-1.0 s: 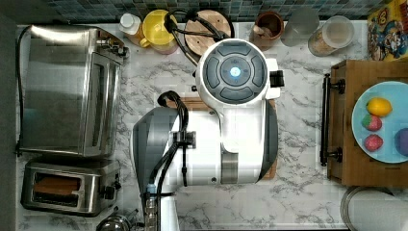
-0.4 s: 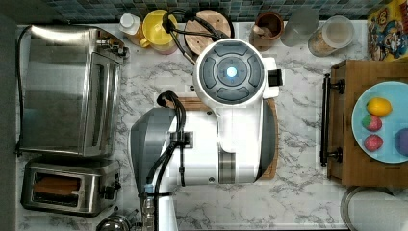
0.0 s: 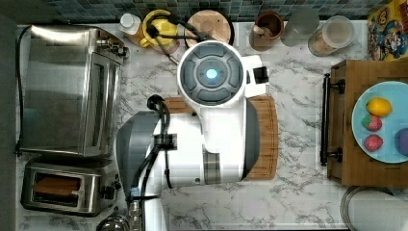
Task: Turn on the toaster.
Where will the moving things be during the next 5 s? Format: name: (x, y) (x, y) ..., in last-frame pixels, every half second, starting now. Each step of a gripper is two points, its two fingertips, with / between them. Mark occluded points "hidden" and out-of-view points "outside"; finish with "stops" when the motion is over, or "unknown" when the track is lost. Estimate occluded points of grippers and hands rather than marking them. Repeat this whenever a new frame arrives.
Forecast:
gripper: (209, 94)/(203, 91) (183, 107)/(177, 105) (163, 141)/(157, 139) (147, 156)/(141, 155) (140, 165)/(133, 164) (140, 182)/(134, 181) (128, 203)/(123, 204) (112, 203)/(106, 204) (112, 199)/(107, 201) (116, 196)/(110, 197) (116, 196)/(111, 197)

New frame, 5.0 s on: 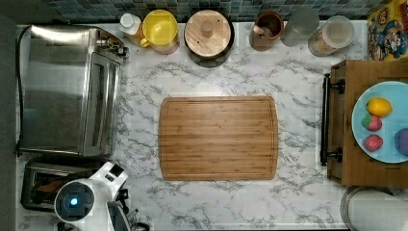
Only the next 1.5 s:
brown bread slice: (58, 185) (62, 183) (66, 183) (68, 181)
gripper: (116, 196)/(111, 197) (119, 192)/(114, 193) (120, 191)/(115, 191) (121, 188)/(116, 189)

